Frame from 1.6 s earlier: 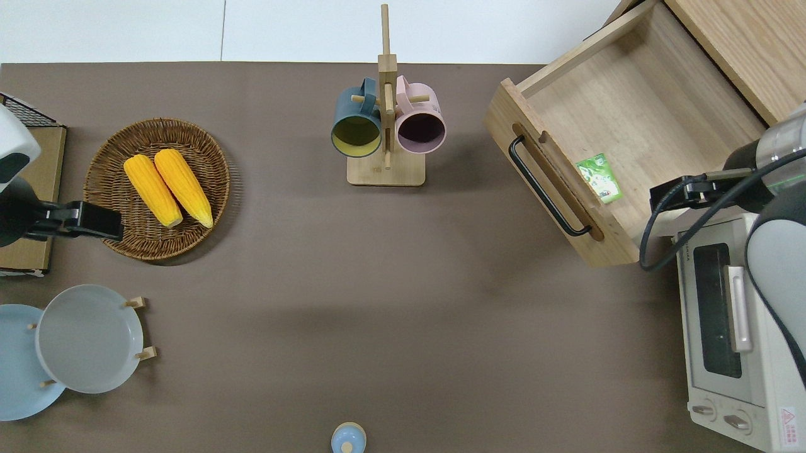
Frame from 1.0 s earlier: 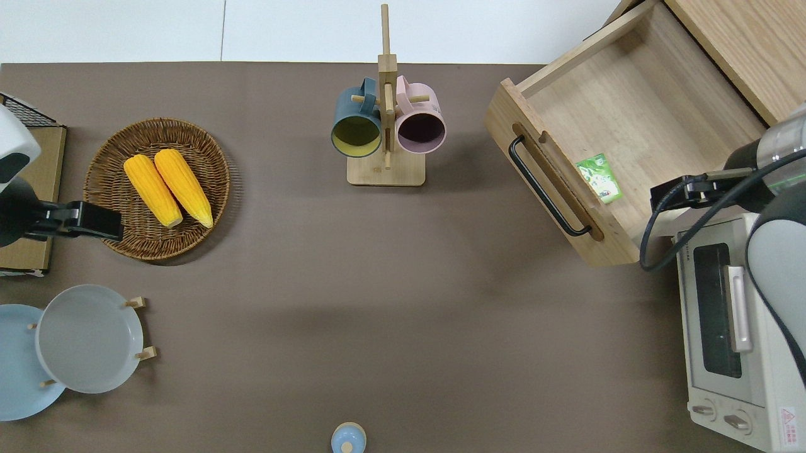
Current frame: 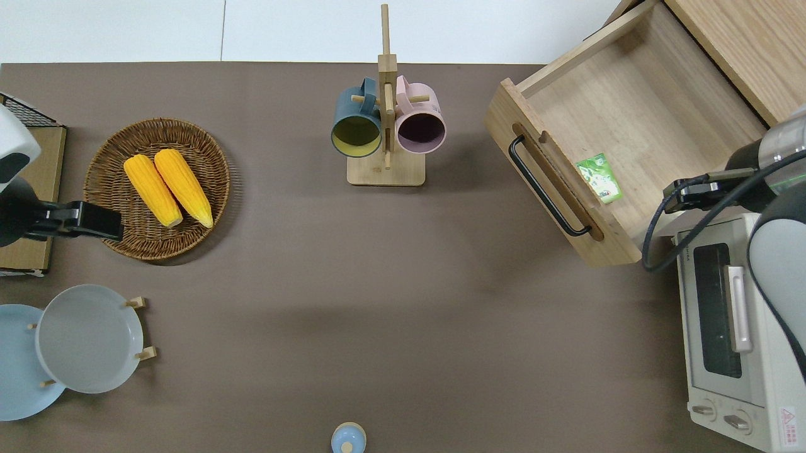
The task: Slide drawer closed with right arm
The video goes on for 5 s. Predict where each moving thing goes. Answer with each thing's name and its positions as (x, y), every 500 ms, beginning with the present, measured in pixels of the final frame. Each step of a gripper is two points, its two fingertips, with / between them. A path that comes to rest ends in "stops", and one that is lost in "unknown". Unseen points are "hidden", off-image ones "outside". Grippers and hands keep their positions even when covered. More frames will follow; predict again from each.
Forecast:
right gripper: (664, 193)/(666, 208) (676, 191)/(679, 207) (688, 190)/(691, 206) (711, 204)/(713, 219) (713, 213)/(715, 228) (619, 238)/(621, 252) (557, 234)/(561, 247) (519, 213)/(526, 224) (509, 211)/(516, 223) (511, 207)/(519, 218) (530, 192)/(538, 204)

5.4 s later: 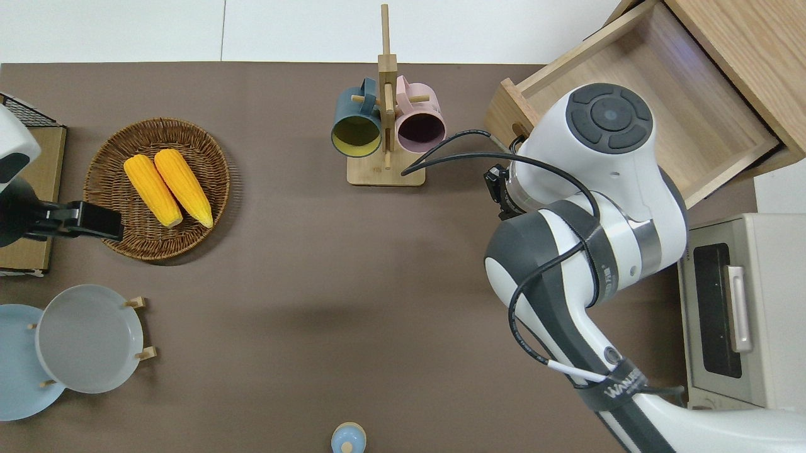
wooden drawer with black handle: (636, 131) (651, 120) (679, 102) (704, 84) (724, 71) (742, 59) (760, 47) (773, 37) stops
right gripper: (544, 184)/(552, 195) (562, 171)/(569, 182) (588, 152)/(596, 164) (613, 136)/(621, 147) (632, 123)/(640, 134) (650, 111)/(658, 123) (669, 101)/(676, 112) (682, 93)/(690, 104) (686, 91)/(693, 102) (671, 100)/(678, 112) (633, 126)/(640, 137)

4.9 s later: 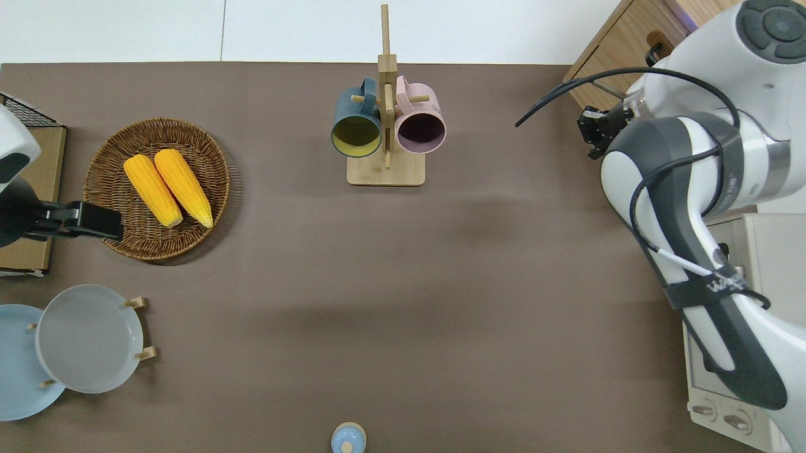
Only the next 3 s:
right gripper: (633, 122)/(641, 133) (629, 149)/(635, 162) (624, 176)/(628, 190) (634, 195)/(637, 209) stops

